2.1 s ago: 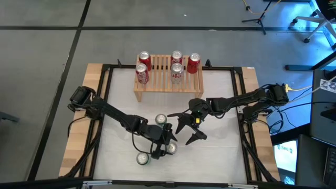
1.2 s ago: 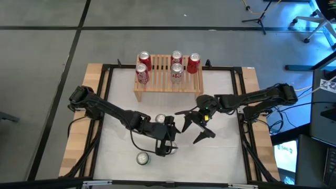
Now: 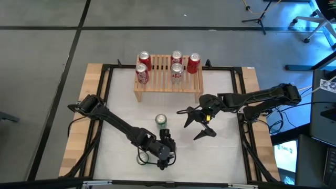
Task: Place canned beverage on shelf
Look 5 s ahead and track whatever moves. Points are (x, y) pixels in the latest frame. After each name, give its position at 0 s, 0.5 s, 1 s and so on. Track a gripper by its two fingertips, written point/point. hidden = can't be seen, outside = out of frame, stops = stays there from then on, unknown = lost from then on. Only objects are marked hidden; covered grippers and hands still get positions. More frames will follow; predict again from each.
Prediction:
robot's left gripper: (175, 143)/(174, 156) (175, 145)/(173, 156) (177, 147)/(172, 157) (178, 147)/(170, 155) (178, 148)/(170, 156) (179, 145)/(172, 154) (179, 145)/(171, 154) (181, 142)/(173, 153) (181, 142)/(173, 153) (182, 141)/(175, 152) (180, 139)/(177, 152)

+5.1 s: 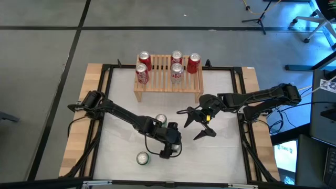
silver Diet Coke can: (175, 146) (175, 146) (175, 146) (173, 147) (171, 147) stops
robot's left gripper: (180, 139)/(177, 151) (180, 140)/(177, 152) (180, 140)/(178, 151) (179, 144)/(176, 153) (177, 150)/(171, 158) (177, 150)/(170, 158) (178, 148)/(171, 156) stops

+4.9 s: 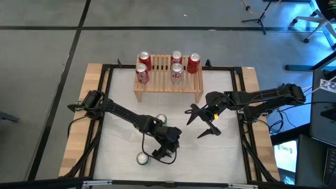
robot's left gripper: (179, 148)/(171, 157) (182, 143)/(175, 155) (178, 141)/(176, 154) (171, 138)/(173, 150) (171, 137)/(173, 150) (173, 140)/(175, 153) (174, 140)/(176, 153) (177, 138)/(178, 152) (173, 137)/(175, 150) (171, 138)/(173, 150) (173, 140)/(172, 151)

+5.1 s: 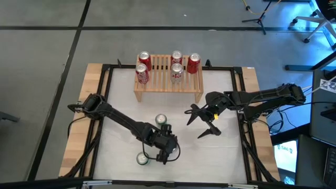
robot's left gripper: (173, 140)/(172, 151) (176, 143)/(173, 153) (177, 143)/(171, 153) (177, 142)/(172, 152) (177, 141)/(173, 151) (179, 140)/(174, 152) (181, 138)/(175, 151) (167, 124)/(163, 139) (169, 132)/(166, 148) stops
robot's right gripper: (197, 138)/(187, 125) (197, 138)/(187, 125) (197, 138)/(187, 125) (197, 138)/(187, 125) (197, 138)/(187, 125) (197, 138)/(187, 125) (202, 139)/(191, 128) (204, 146)/(192, 134) (198, 152)/(188, 138) (194, 147)/(191, 132) (179, 152)/(177, 136)

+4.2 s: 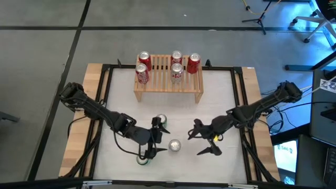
silver Diet Coke can: (175, 145) (175, 145) (175, 145) (175, 146) (174, 146) (175, 146) (180, 139) (188, 113) (192, 91) (196, 77) (195, 75)
robot's left gripper: (170, 134)/(167, 149) (171, 134)/(168, 149) (171, 134)/(168, 149) (171, 134)/(168, 149) (171, 134)/(168, 149) (171, 134)/(168, 149) (170, 133)/(168, 149) (162, 124)/(160, 140) (156, 110)/(156, 124) (158, 107)/(156, 121) (158, 106)/(157, 120)
robot's right gripper: (196, 154)/(188, 140) (187, 148)/(185, 132) (176, 151)/(175, 135) (175, 154)/(174, 139) (174, 154)/(173, 139) (174, 152)/(173, 141) (178, 147)/(177, 135) (187, 118)/(188, 107) (191, 94)/(193, 84) (195, 78)/(197, 70) (194, 77)/(197, 69)

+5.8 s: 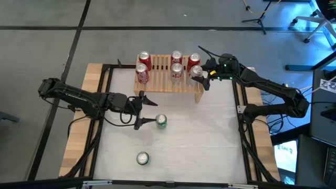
robot's left gripper: (158, 106)/(157, 120) (158, 106)/(157, 120) (158, 106)/(157, 120) (158, 106)/(157, 120) (158, 106)/(157, 120) (158, 106)/(157, 120) (158, 100)/(159, 114) (165, 99)/(167, 113) (162, 106)/(166, 117) (159, 112)/(164, 123) (160, 112)/(166, 122)
robot's right gripper: (193, 77)/(196, 69) (193, 77)/(196, 69) (193, 77)/(196, 69) (192, 79)/(196, 68) (194, 77)/(199, 67) (199, 77)/(204, 67) (209, 85)/(214, 74) (209, 92)/(211, 81) (205, 104)/(205, 92) (205, 115)/(203, 102) (203, 117)/(201, 104)

